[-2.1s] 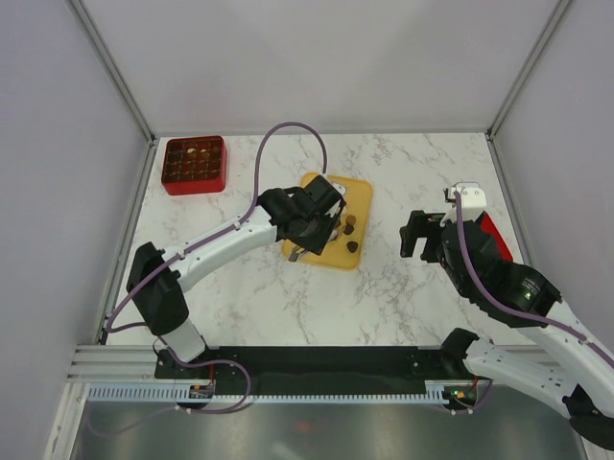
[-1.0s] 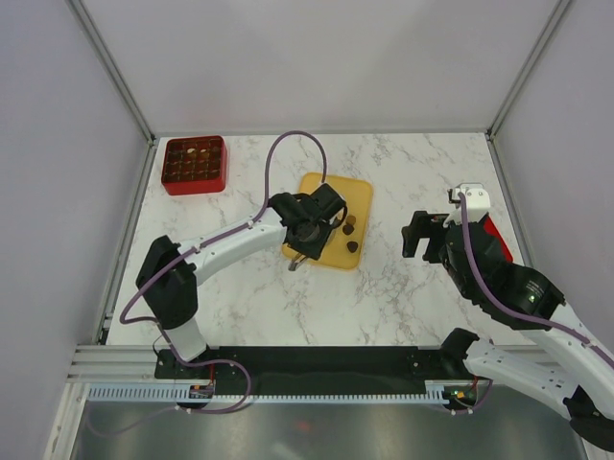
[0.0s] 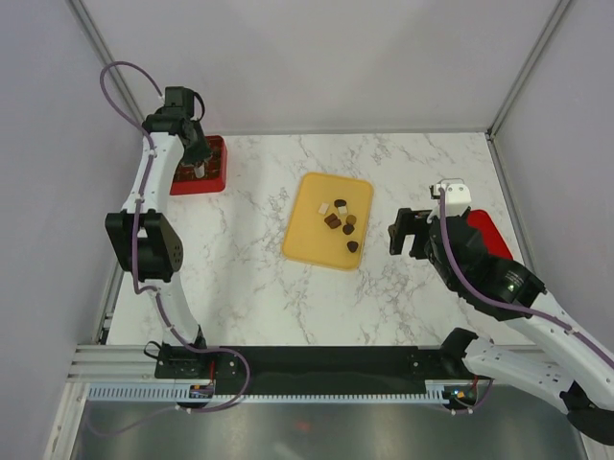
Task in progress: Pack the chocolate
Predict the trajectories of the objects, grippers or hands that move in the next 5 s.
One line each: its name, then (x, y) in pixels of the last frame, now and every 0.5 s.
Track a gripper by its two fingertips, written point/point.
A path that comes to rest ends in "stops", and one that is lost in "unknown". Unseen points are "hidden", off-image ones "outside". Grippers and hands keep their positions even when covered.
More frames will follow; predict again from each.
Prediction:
metal tongs: (201, 157) (199, 159) (198, 158) (198, 157) (212, 164) (289, 201) (308, 226) (315, 235) (308, 230) (261, 185) (192, 157)
brown ridged chocolate: (330, 218) (330, 218) (330, 218) (330, 218) (330, 218) (330, 218) (332, 218) (332, 222) (323, 216) (285, 174) hidden
robot's left gripper: (197, 164)/(206, 161) (195, 168)/(204, 165) (196, 167)/(205, 164) (192, 167)/(205, 164) (199, 164)/(213, 161) (285, 211)/(298, 215) (303, 233)/(316, 239) (308, 238)/(319, 243) (305, 239)/(314, 243) (250, 182)/(259, 182) (185, 168)/(194, 164)

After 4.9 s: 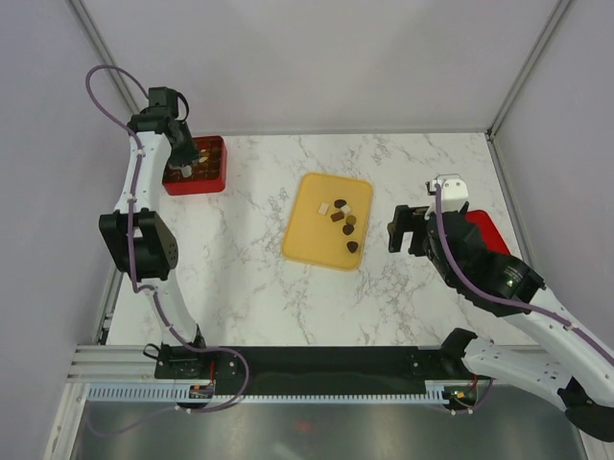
metal tongs: (190, 156) (208, 160) (225, 164) (284, 193) (308, 211) (312, 218) (314, 223) (314, 226) (313, 224) (301, 222) (211, 177)
robot's left gripper: (187, 166)/(196, 163) (183, 162)/(192, 159) (207, 168)/(217, 165) (291, 204)/(303, 207) (301, 215)/(312, 218) (303, 221)/(314, 225) (304, 224)/(317, 228) (307, 228)/(320, 231) (305, 230)/(317, 232) (301, 225)/(308, 226) (202, 162)/(209, 159)

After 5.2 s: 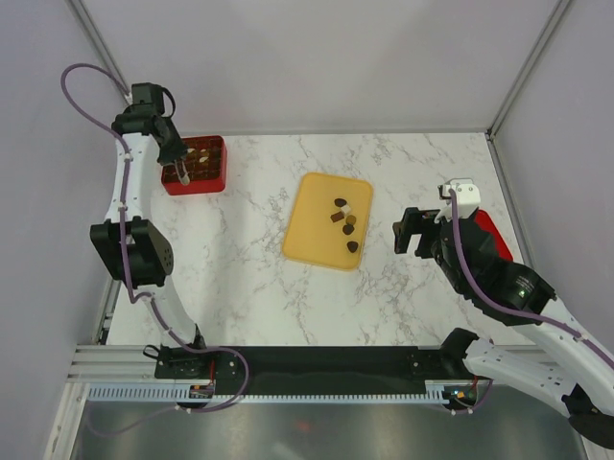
metal tongs: (179, 162) (176, 169) (175, 164) (176, 160) (243, 182) (316, 234) (332, 263) (331, 267) (292, 212) (202, 169) (178, 169)
robot's left gripper: (177, 161)/(184, 158) (175, 174)/(181, 170) (174, 171)/(182, 167) (173, 172)/(184, 166) (231, 173)/(244, 171) (317, 247)/(330, 253) (321, 264)/(334, 270) (325, 265)/(334, 270) (289, 212)/(298, 214) (184, 164)/(193, 161) (174, 176)/(182, 172)
robot's right gripper: (395, 224)/(434, 221) (393, 224)/(432, 221) (393, 221)/(432, 218) (396, 221)/(436, 218) (400, 224)/(439, 222) (406, 228)/(444, 227) (407, 229)/(446, 228) (408, 229)/(447, 228) (410, 229)/(449, 228) (402, 227)/(440, 226) (396, 225)/(434, 223)

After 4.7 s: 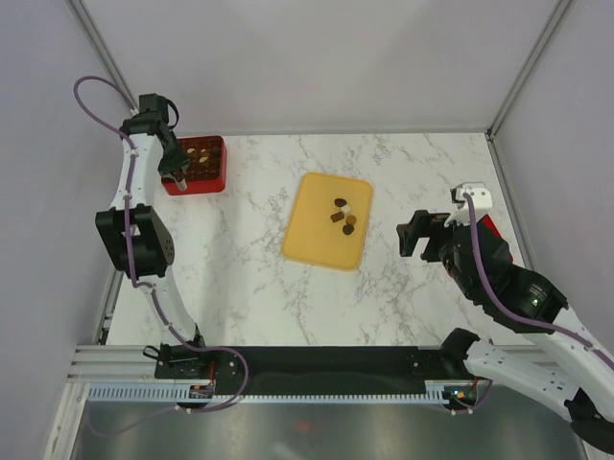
metal tongs: (178, 168) (178, 170) (178, 170) (194, 167) (262, 171) (304, 199) (315, 215) (313, 222) (309, 224) (297, 208) (239, 180)
brown rectangular chocolate: (337, 217) (337, 217) (337, 217) (337, 217) (337, 217) (337, 217) (339, 217) (337, 217) (333, 212) (315, 193) hidden
robot's left gripper: (175, 175)/(183, 171) (175, 179)/(183, 176) (173, 180)/(183, 175) (173, 176)/(186, 171) (275, 180)/(289, 181) (303, 201)/(315, 206) (305, 219)/(315, 226) (304, 226)/(315, 233) (299, 226)/(308, 232) (294, 224)/(301, 228) (224, 174)/(232, 173)

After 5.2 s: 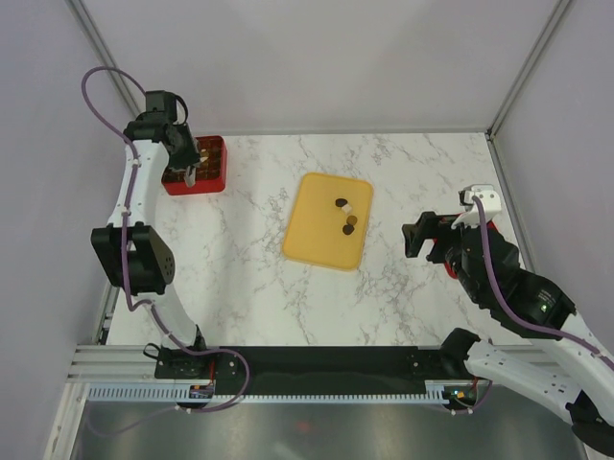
metal tongs: (192, 164) (184, 168) (183, 169) (218, 175) (267, 182) (326, 230) (329, 238) (326, 243) (287, 217) (213, 175) (200, 172)
robot's left gripper: (191, 167)/(198, 165) (182, 176)/(189, 173) (180, 181)/(189, 178) (181, 180)/(192, 175) (248, 180)/(261, 180) (318, 230)/(330, 236) (319, 241)/(332, 248) (318, 245)/(327, 250) (294, 209)/(303, 211) (203, 170)/(212, 168) (198, 179)/(207, 177)

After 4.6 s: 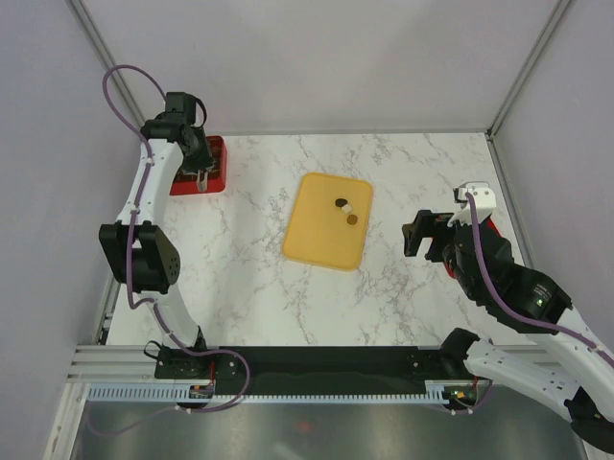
metal tongs: (202, 169) (200, 172) (198, 170) (199, 167) (243, 173) (319, 202) (336, 227) (332, 235) (288, 204) (243, 184) (211, 173)
robot's left gripper: (201, 172)/(210, 169) (197, 180)/(205, 178) (192, 178)/(201, 175) (192, 178)/(205, 175) (242, 171)/(256, 171) (315, 206)/(329, 211) (326, 227)/(340, 233) (326, 236)/(335, 240) (293, 213)/(302, 215) (216, 177)/(225, 175) (208, 178)/(217, 176)

